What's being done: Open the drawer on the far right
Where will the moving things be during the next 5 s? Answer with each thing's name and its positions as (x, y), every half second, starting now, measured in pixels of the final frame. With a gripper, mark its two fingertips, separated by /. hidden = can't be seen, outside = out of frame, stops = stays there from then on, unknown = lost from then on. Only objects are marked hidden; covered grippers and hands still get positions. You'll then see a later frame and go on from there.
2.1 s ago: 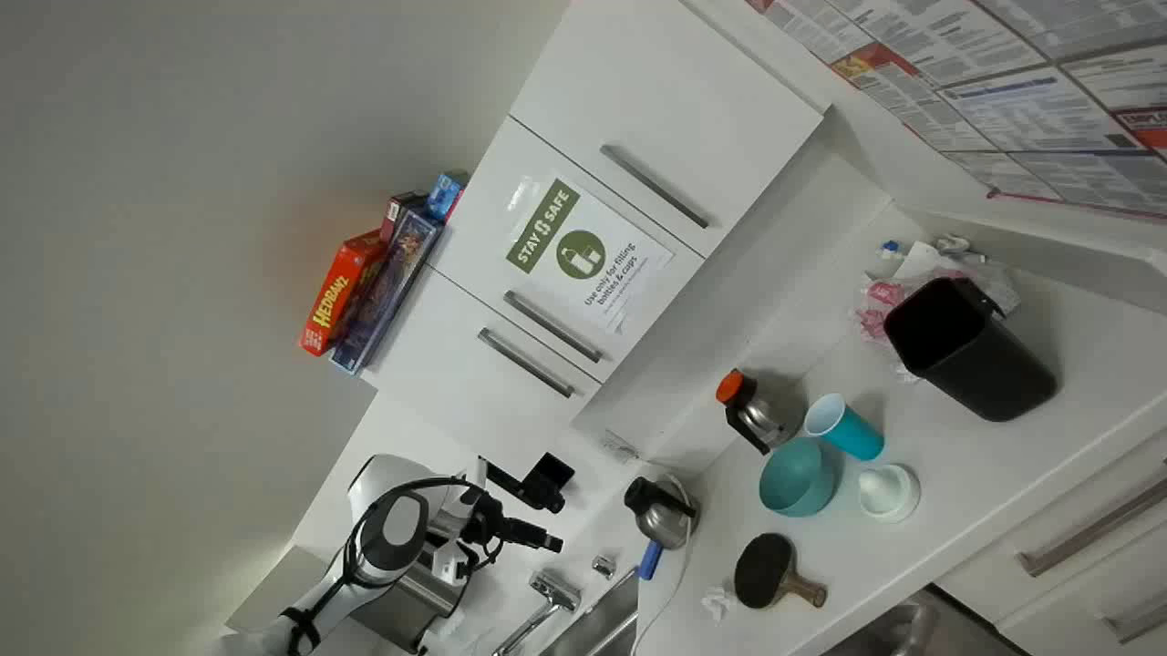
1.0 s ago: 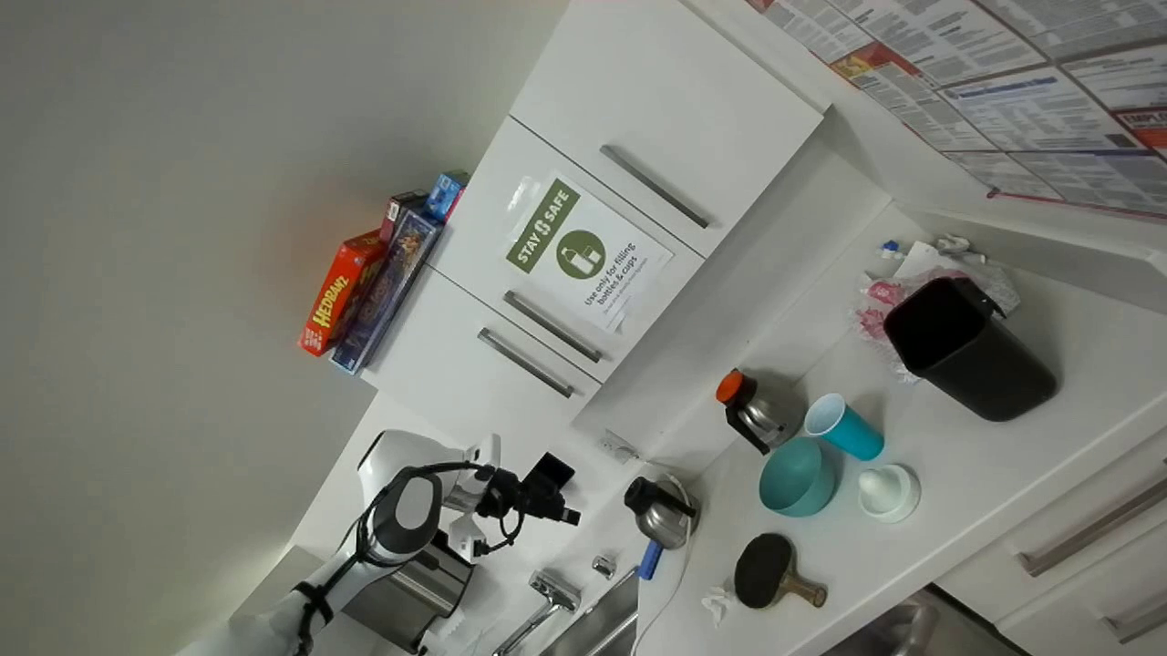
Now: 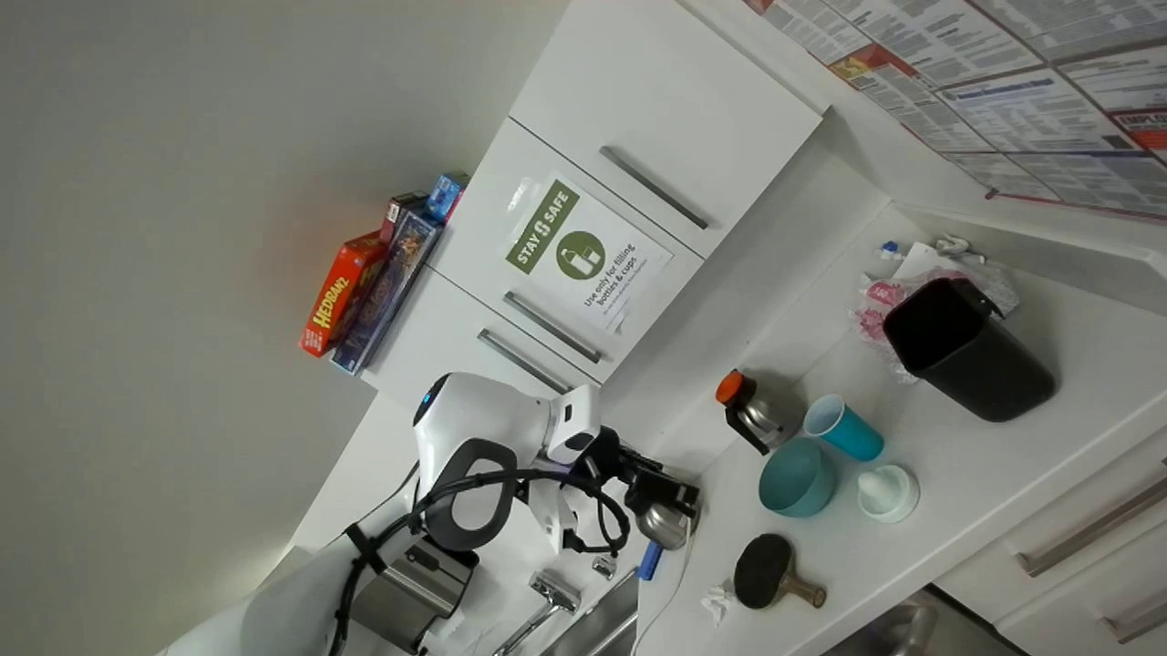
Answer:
gripper: (696, 493)/(662, 472) (699, 496)/(665, 475) (765, 472)/(722, 442) (876, 500)/(811, 454) (947, 517)/(869, 462) (1080, 556)/(986, 488) (1101, 554)/(1004, 487) (1136, 571)/(1044, 499) outside/(1083, 523) outside/(1118, 539) outside/(1137, 542)

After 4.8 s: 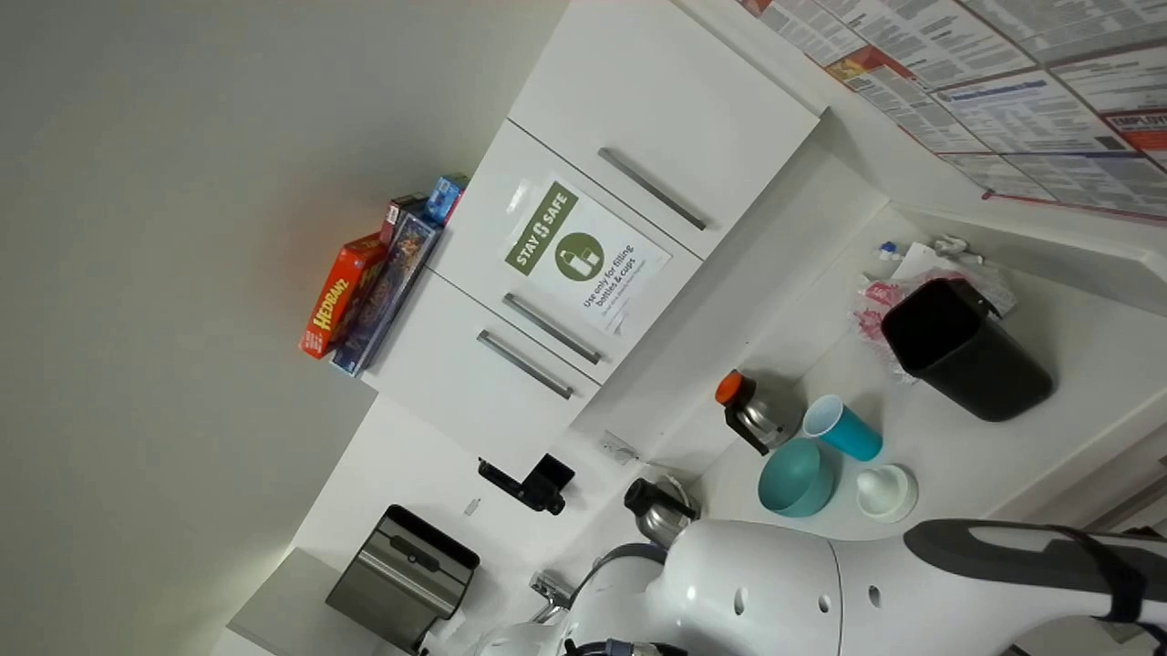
white drawer with metal handle: (1079, 528) (1079, 528) (1079, 528) (1079, 528) (1079, 528) (1079, 528) (1079, 528) (1081, 533) (1084, 541) (1086, 556) (1087, 569)
gripper: outside/(1136, 544) outside/(1122, 552) (1135, 620)/(1079, 567) (1124, 603)/(1071, 558) (1112, 577)/(1062, 537) (1086, 549)/(1042, 516) (1082, 545)/(1064, 532) (1081, 544)/(1072, 538) (1092, 553)/(1084, 547) (1128, 586)/(1119, 580) (1163, 618)/(1153, 611)

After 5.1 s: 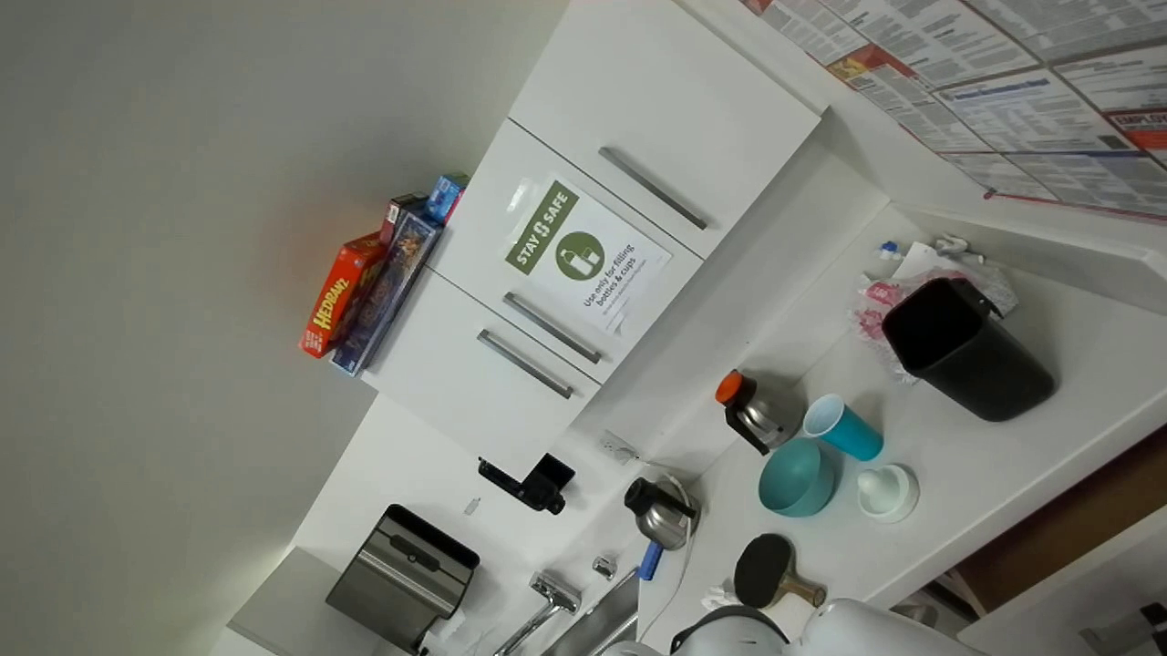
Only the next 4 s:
gripper: outside/(1158, 615) outside outside outside outside outside outside outside outside

